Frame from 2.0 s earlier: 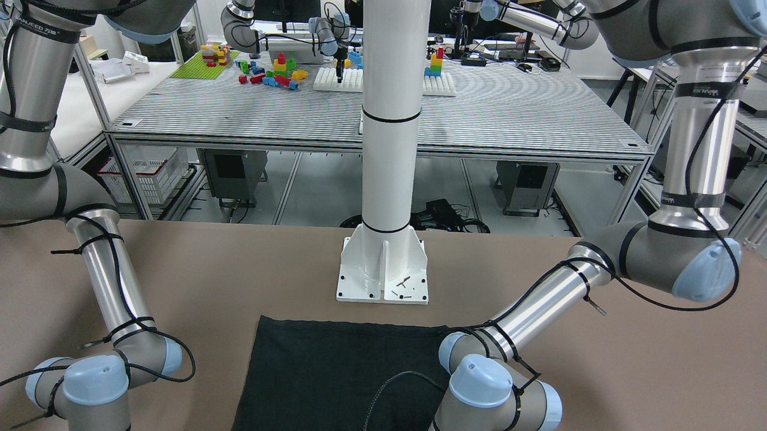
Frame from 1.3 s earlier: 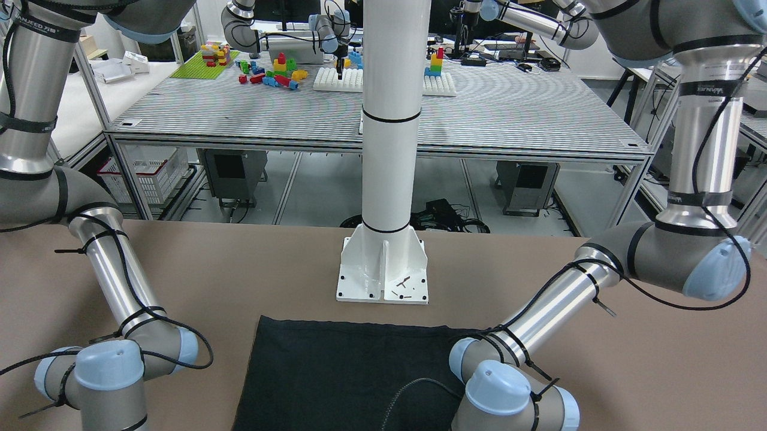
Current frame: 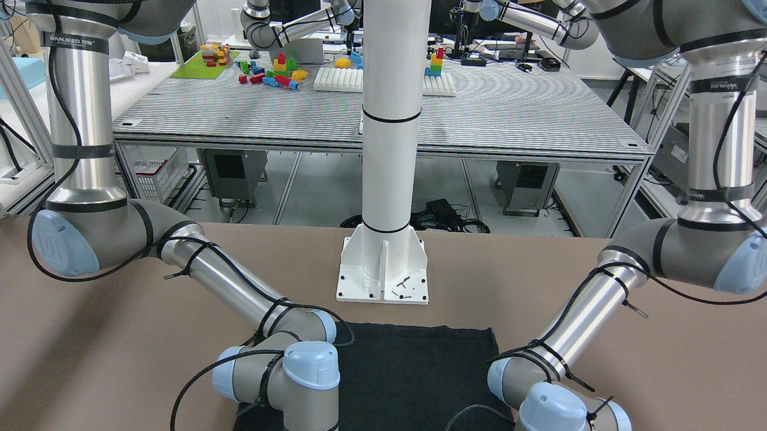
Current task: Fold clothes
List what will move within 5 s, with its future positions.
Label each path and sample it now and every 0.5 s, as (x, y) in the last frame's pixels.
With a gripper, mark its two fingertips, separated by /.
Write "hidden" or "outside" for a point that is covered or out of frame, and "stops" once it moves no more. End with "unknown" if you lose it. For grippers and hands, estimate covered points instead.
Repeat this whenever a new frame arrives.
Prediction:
left gripper: outside outside outside (283, 370)/(320, 372) (280, 352)/(315, 353) (278, 332)/(308, 332) (275, 312)/(302, 311) (274, 308)/(300, 307) (273, 309)/(300, 307) (266, 312)/(292, 311) (253, 316)/(280, 317)
right gripper: outside outside outside (461, 385)/(506, 396) (466, 369)/(505, 378) (472, 350)/(505, 358) (477, 331)/(505, 337) (481, 328)/(500, 333) (485, 329)/(495, 333) stops

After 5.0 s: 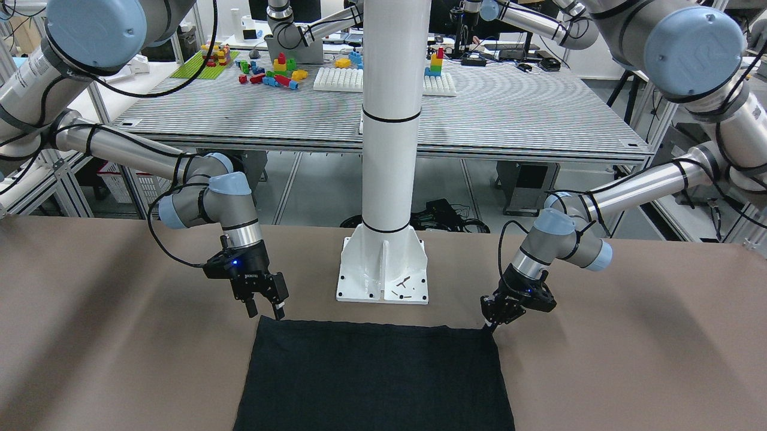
black T-shirt: (374, 378) (374, 378) (374, 378) (374, 378) (374, 378) (375, 377) (376, 375) (377, 361) (378, 341) stops
left gripper: (253, 316)/(279, 317) (256, 319)/(276, 319) (258, 322)/(273, 321) (264, 319)/(273, 318) (269, 316)/(275, 316) (262, 320)/(267, 320) (249, 327)/(254, 326) (254, 296)/(258, 294) (270, 239)/(275, 238) (267, 245)/(272, 244) (264, 251)/(269, 251)
right gripper: (488, 329)/(491, 332) (487, 329)/(491, 332) (487, 329)/(490, 332) (485, 327)/(488, 330) (482, 325)/(486, 328) (486, 323)/(490, 325) (492, 320)/(497, 322) (489, 286)/(493, 289) (480, 235)/(483, 239) (482, 251)/(486, 254) (485, 266)/(489, 270)

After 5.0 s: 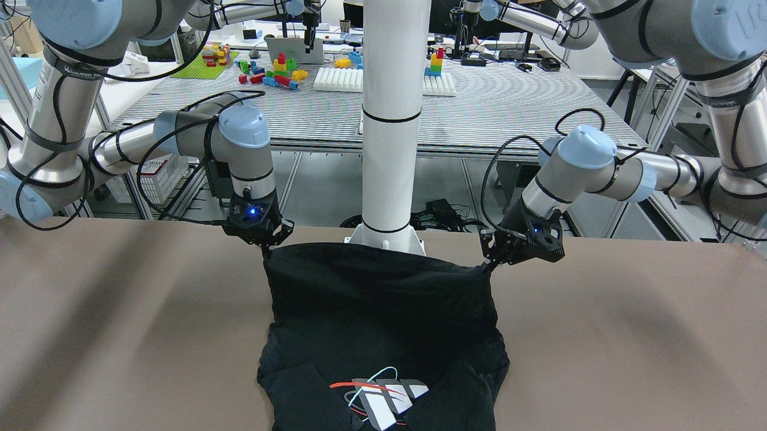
black T-shirt: (381, 341) (380, 369) (381, 384) (383, 389) (385, 394) stops
left gripper: (264, 251)/(268, 251) (250, 307)/(255, 306) outside outside outside outside outside outside outside outside outside
right gripper: (485, 267)/(489, 271) (508, 326)/(512, 329) outside outside outside outside outside (506, 389)/(542, 407) (502, 386)/(531, 400) (505, 388)/(524, 397) (522, 403)/(532, 409)

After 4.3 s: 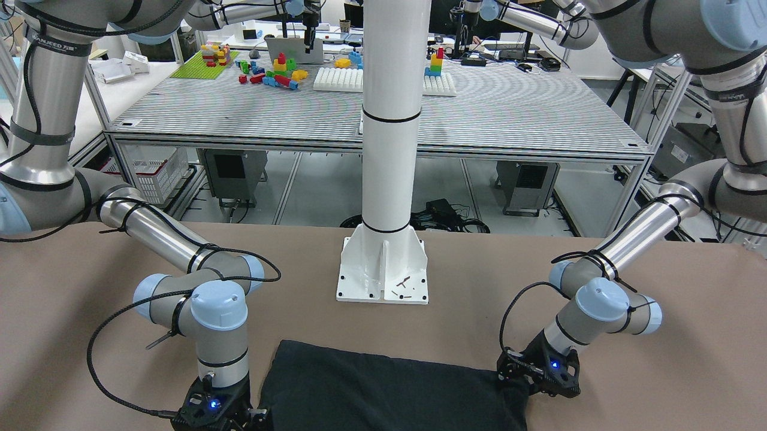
black T-shirt: (387, 394) (385, 395) (383, 396) (374, 397) (371, 399) (378, 403) (384, 406) stops
right gripper: (499, 382)/(520, 393) (515, 397)/(529, 404) (532, 412)/(538, 416) outside outside outside outside outside outside outside outside

